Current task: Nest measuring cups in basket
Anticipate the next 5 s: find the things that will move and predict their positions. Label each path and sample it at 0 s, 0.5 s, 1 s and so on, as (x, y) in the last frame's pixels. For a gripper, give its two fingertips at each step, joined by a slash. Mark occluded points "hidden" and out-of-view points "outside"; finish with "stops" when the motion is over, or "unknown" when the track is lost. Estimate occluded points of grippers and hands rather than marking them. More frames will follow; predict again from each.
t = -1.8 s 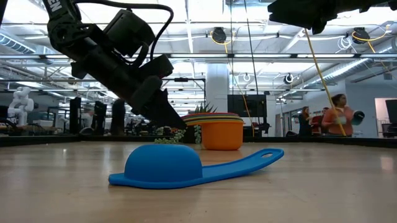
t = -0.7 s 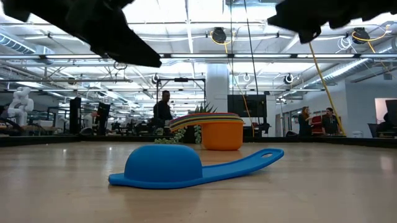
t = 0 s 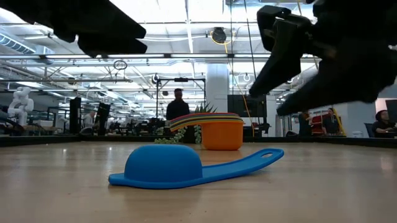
blue measuring cup: (185, 167) (185, 167) (185, 167) (182, 162) (173, 151) (177, 98) (195, 17) hidden hidden hidden hidden
robot's left gripper: (146, 48)/(144, 34) (150, 42)/(146, 24) (151, 47)/(150, 30) (152, 50)/(150, 34) (151, 51)/(150, 36) (152, 30)/(149, 12) outside outside outside outside outside
robot's right gripper: (274, 129)/(251, 111) (298, 180)/(270, 154) (289, 193)/(265, 167) (264, 183)/(251, 169) (257, 176)/(256, 175) (266, 136)/(266, 136) (255, 13)/(255, 13) outside outside outside outside

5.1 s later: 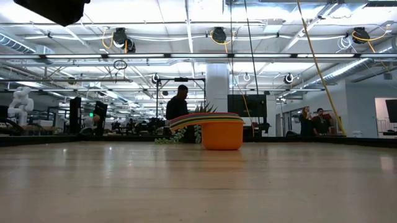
blue measuring cup: hidden hidden hidden (173, 11) (168, 32) (167, 49) (165, 54) (165, 54) (176, 53) (204, 41) (220, 22)
robot's left gripper: outside outside outside (184, 31)/(184, 31) (161, 71)/(161, 71) (161, 75)/(161, 75) (158, 80)/(158, 80) (159, 80)/(159, 80) (163, 80)/(162, 78) (161, 75)/(161, 70) (173, 24)/(174, 27)
robot's right gripper: outside outside outside outside (187, 22)/(193, 28) (172, 12)/(175, 22) (170, 25)/(172, 29) (172, 33)/(172, 33) (181, 31)/(181, 31) (212, 21)/(212, 21) (236, 6)/(236, 6)

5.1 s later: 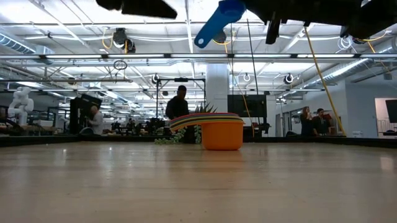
blue measuring cup: (221, 18) (220, 25) (227, 19) (226, 22) (224, 24) (223, 26) (222, 26) (221, 27) (221, 30) (221, 33) (221, 37)
robot's left gripper: (176, 13)/(176, 16) outside/(173, 3) outside/(183, 8) (198, 18)/(190, 51) (206, 11)/(199, 42) (209, 5)/(203, 37) (209, 3)/(203, 35) (209, 4)/(203, 36) (208, 18)/(206, 29) (207, 22)/(207, 23) (207, 28)/(207, 28)
robot's right gripper: (236, 4)/(236, 4) (235, 11)/(235, 11) (245, 14)/(245, 14) (244, 17)/(244, 17) (243, 23)/(243, 23) (239, 28)/(239, 28) (239, 28)/(239, 28) (239, 28)/(239, 28) (239, 28)/(239, 28) (238, 32)/(238, 40) (240, 25)/(241, 55)

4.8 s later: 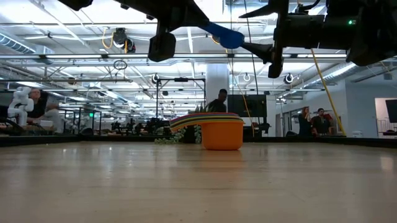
blue measuring cup: (221, 35) (221, 41) (221, 47) (220, 53) (201, 49) (189, 51) (202, 81) (210, 90) (211, 92) (211, 95) (211, 98)
robot's left gripper: (207, 24)/(207, 24) (207, 24)/(207, 24) (205, 26)/(205, 27) (204, 34)/(204, 34) (170, 9)/(170, 9) (168, 40)/(168, 40) (184, 63)/(184, 64) (191, 73)/(191, 74) (192, 76)/(192, 76) (192, 81)/(192, 81) (193, 80)/(193, 81)
robot's right gripper: (239, 23)/(238, 47) (244, 36)/(251, 62) (257, 34)/(265, 52) (262, 35)/(270, 53) (261, 30)/(266, 51) stops

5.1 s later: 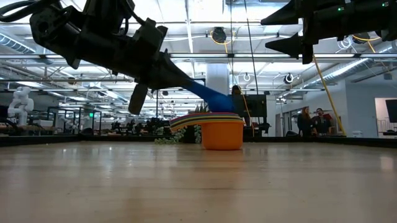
blue measuring cup: (210, 98) (209, 99) (213, 100) (217, 102) (222, 104) (223, 110) (222, 115) stops
multicolored stack of measuring cups: (216, 129) (216, 129) (216, 129) (221, 129) (225, 129) (227, 129) stops
robot's left gripper: (192, 82)/(192, 83) (192, 84)/(192, 85) (195, 85)/(195, 85) (208, 91)/(208, 92) (207, 88)/(206, 100) (206, 73)/(206, 84) (197, 67)/(196, 73) (191, 86)/(199, 80) (196, 110)/(217, 109) (196, 127)/(216, 126) (198, 132)/(206, 132)
robot's right gripper: (261, 28)/(266, 48) (261, 27)/(266, 48) (261, 28)/(266, 48) (261, 26)/(266, 47) (261, 27)/(266, 48) (261, 25)/(265, 46) (261, 25)/(265, 46) (258, 39)/(263, 56) (258, 37)/(262, 53) (260, 29)/(263, 47) (261, 26)/(263, 45)

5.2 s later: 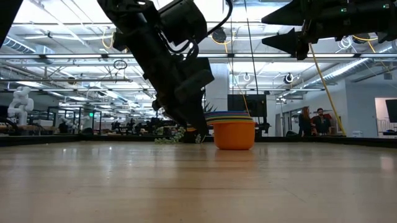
robot's left gripper: (199, 132)/(205, 132) (196, 131)/(208, 132) (174, 105)/(181, 121) (171, 86)/(159, 117) (181, 92)/(171, 125) (179, 97)/(172, 129) (181, 100)/(174, 132) (184, 98)/(179, 128) (185, 99)/(180, 129) (185, 99)/(181, 129) (193, 94)/(190, 124)
robot's right gripper: (261, 26)/(263, 45) (261, 26)/(263, 45) (261, 28)/(263, 47) (261, 27)/(263, 46) (261, 29)/(263, 47) (252, 71)/(253, 74) (237, 93)/(238, 94) (234, 111)/(234, 111) (234, 117)/(234, 117) (237, 120)/(237, 120) (238, 121)/(238, 121)

